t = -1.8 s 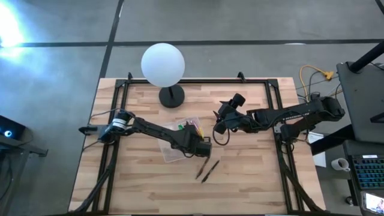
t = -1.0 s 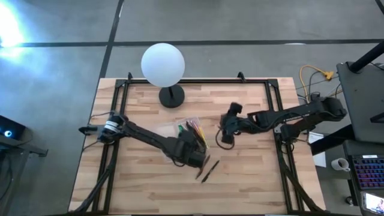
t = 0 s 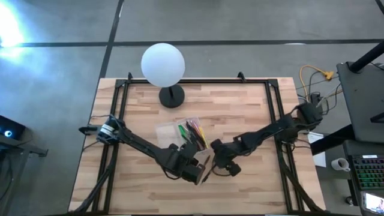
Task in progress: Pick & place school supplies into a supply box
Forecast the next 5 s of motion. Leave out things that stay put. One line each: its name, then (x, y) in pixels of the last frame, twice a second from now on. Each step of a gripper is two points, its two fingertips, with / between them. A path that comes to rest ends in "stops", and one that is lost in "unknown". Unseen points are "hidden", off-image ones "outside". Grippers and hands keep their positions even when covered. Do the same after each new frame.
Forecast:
black pen: (211, 171) (211, 171) (211, 170) (214, 163) (211, 148) (205, 138) (202, 136) (199, 135) stops
robot's left gripper: (190, 155)/(194, 159) (190, 157)/(194, 160) (190, 157)/(194, 160) (192, 158)/(196, 161) (192, 166)/(196, 169) (192, 172)/(196, 175) (193, 171)/(197, 174) (196, 168)/(199, 171) (201, 164)/(205, 167) (201, 168)/(204, 170) (199, 167)/(204, 171)
robot's right gripper: (218, 168)/(214, 160) (218, 169)/(214, 163) (218, 166)/(217, 166) (221, 160)/(221, 160) (216, 150)/(216, 150) (205, 139)/(205, 139) (200, 140)/(202, 139) (202, 135)/(205, 130) (205, 133)/(208, 128) (208, 133)/(211, 128) (209, 131)/(212, 126)

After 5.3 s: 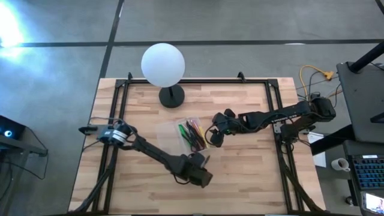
brown pen: (203, 167) (202, 166) (206, 166) (209, 164) (210, 164) (210, 164) (210, 164) (212, 165) (211, 163) (210, 161) (207, 150)
robot's left gripper: (199, 167)/(204, 171) (198, 166)/(200, 167) (203, 167)/(203, 167) (204, 156)/(204, 156) (212, 163)/(214, 164) (206, 162)/(210, 166) (211, 167)/(214, 171) (206, 168)/(209, 171) (207, 170)/(208, 170) (206, 169)/(206, 169) (204, 155)/(204, 155)
robot's right gripper: (210, 130)/(213, 125) (210, 129)/(213, 123) (210, 128)/(214, 122) (217, 113)/(222, 108) (223, 114)/(227, 109) (226, 115)/(230, 111) (226, 115)/(231, 110) (226, 115)/(231, 111) (227, 116)/(231, 111) (227, 115)/(231, 110) (230, 108)/(235, 103)

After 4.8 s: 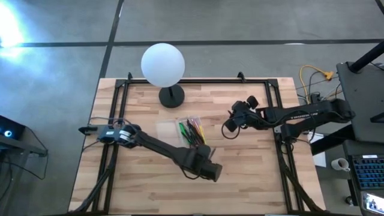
brown pen: (209, 160) (203, 133) (193, 133) (192, 134) (192, 134) (190, 134) (190, 134) (190, 134) (193, 134) stops
robot's left gripper: (207, 164)/(207, 164) (204, 138)/(204, 138) (193, 138)/(194, 138) (188, 130)/(193, 130) (169, 127)/(175, 127) (157, 131)/(162, 131) (150, 139)/(155, 138) (149, 143)/(154, 142) (154, 140)/(159, 139) (162, 140)/(165, 138) (159, 141)/(162, 139)
robot's right gripper: (228, 111)/(233, 106) (231, 107)/(235, 102) (232, 107)/(237, 102) (231, 109)/(236, 104) (224, 113)/(228, 108) (217, 120)/(221, 115) (212, 127)/(216, 123) (209, 126)/(213, 123) (211, 129)/(215, 127) stops

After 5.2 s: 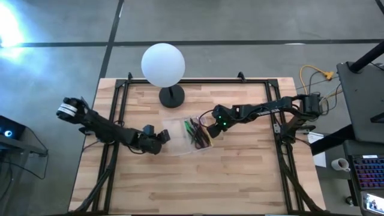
black pen: (200, 132) (203, 133) (205, 133) (209, 134) (206, 139) (203, 141) hidden hidden hidden (176, 133) (176, 133)
brown pen: (196, 133) (199, 134) (202, 135) (205, 136) (202, 140) (199, 142) hidden hidden hidden (173, 134) (173, 134)
clear plastic supply box: (188, 135) (195, 135) (201, 135) (207, 135) (205, 139) (201, 142) (191, 139) (179, 135) (174, 133) stops
robot's left gripper: (164, 140)/(167, 139) (177, 133)/(180, 132) (189, 131)/(192, 130) (200, 135)/(204, 135) (196, 141)/(200, 141) (194, 141)/(198, 140) (180, 130)/(184, 130) (188, 119)/(192, 119) (205, 137)/(207, 142) (184, 139)/(184, 144) (159, 129)/(158, 134)
robot's right gripper: (210, 132)/(214, 130) (211, 133)/(215, 130) (211, 134)/(215, 131) (223, 126)/(226, 123) (220, 128)/(223, 126) (212, 139)/(214, 136) (218, 125)/(221, 121) (227, 116)/(228, 112) (256, 122)/(256, 118) (257, 133)/(254, 129) (256, 128)/(254, 124)

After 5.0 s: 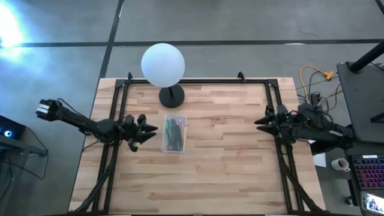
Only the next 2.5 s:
robot's right gripper: (256, 128)/(254, 124) (256, 121)/(255, 117) (248, 129)/(247, 125) (242, 128)/(242, 124) stops

